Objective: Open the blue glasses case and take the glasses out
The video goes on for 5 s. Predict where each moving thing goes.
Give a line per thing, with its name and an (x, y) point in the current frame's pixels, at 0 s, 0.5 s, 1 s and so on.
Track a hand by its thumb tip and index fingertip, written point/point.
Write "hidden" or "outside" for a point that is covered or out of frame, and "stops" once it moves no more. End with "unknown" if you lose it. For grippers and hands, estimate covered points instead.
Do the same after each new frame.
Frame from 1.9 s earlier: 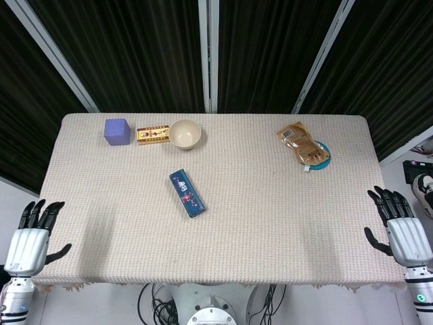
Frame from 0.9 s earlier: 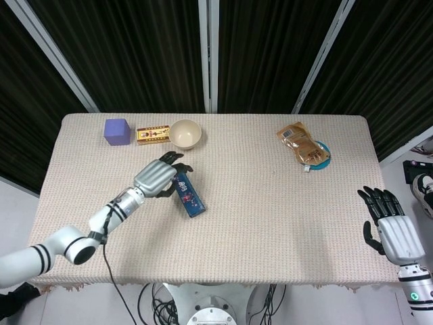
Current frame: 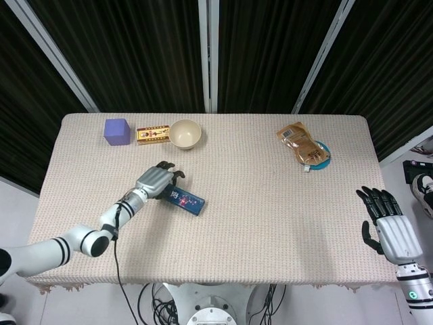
blue glasses case: (181, 198) (179, 200) (179, 200) (179, 200) (179, 200) (178, 197) (180, 190) (180, 190) (181, 189) (188, 186) (200, 183)
wire-rimmed glasses: hidden hidden hidden hidden hidden (177, 199) (177, 199) (177, 199) (177, 198) (182, 194) (195, 188)
left robot hand: (169, 188)/(184, 177) (165, 204)/(184, 179) (174, 211)/(188, 186) (173, 207)/(186, 188) (173, 203)/(183, 189) (172, 188)/(181, 179) (170, 181)/(180, 166) (177, 208)/(189, 193) (165, 205)/(177, 177) (165, 194)/(177, 163) (186, 193)/(198, 170)
right robot hand: (365, 221)/(357, 191) (364, 224)/(357, 192) (366, 225)/(360, 193) (367, 225)/(361, 194) (368, 225)/(361, 194) (370, 226)/(364, 194) (373, 227)/(367, 194) (370, 225)/(364, 194) (370, 225)/(364, 193) (374, 227)/(369, 195) (377, 227)/(373, 195)

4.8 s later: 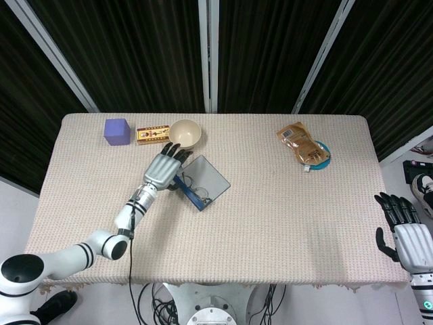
blue glasses case: (200, 183) (200, 183) (200, 183) (194, 188) (168, 191) (160, 187) (161, 188) (163, 194) (164, 198) stops
wire-rimmed glasses: (195, 188) (195, 188) (195, 188) (184, 188) (160, 184) (154, 180) (155, 181) (162, 183) (167, 188) stops
left robot hand: (179, 184)/(191, 152) (196, 207)/(207, 196) (196, 208)/(206, 198) (181, 207)/(191, 201) (149, 201)/(154, 188) (149, 185)/(157, 171) (151, 176)/(159, 153) (170, 181)/(178, 158) (170, 186)/(182, 167) (168, 186)/(174, 173) (166, 186)/(172, 176)
right robot hand: (379, 228)/(375, 196) (375, 226)/(369, 195) (375, 227)/(371, 195) (371, 225)/(366, 194) (372, 227)/(367, 195) stops

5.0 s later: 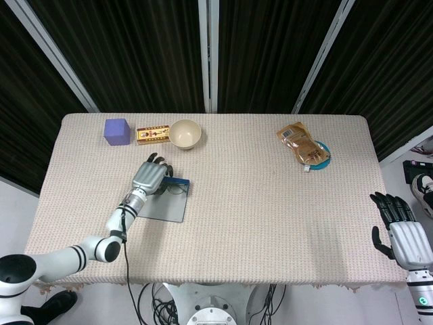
blue glasses case: (164, 198) (162, 198) (167, 189) (171, 187) (174, 184) stops
wire-rimmed glasses: (167, 188) (166, 187) (170, 178) (173, 176) (173, 191) (172, 200) stops
left robot hand: (166, 186)/(172, 176) (166, 184)/(170, 176) (169, 175)/(174, 168) (172, 172)/(178, 164) (175, 171)/(182, 161) (178, 170)/(185, 152) (179, 175)/(186, 167) (173, 199)/(177, 189) (171, 201)/(174, 192) stops

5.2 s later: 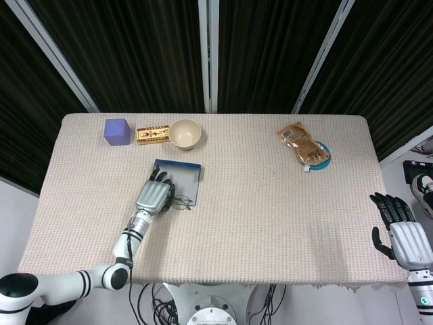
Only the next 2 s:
wire-rimmed glasses: (173, 202) (183, 212) (201, 230) (208, 234) (208, 234)
left robot hand: (172, 200)/(173, 194) (181, 211)/(184, 204) (199, 232)/(209, 212) (174, 230)/(186, 192) (94, 200)/(87, 162)

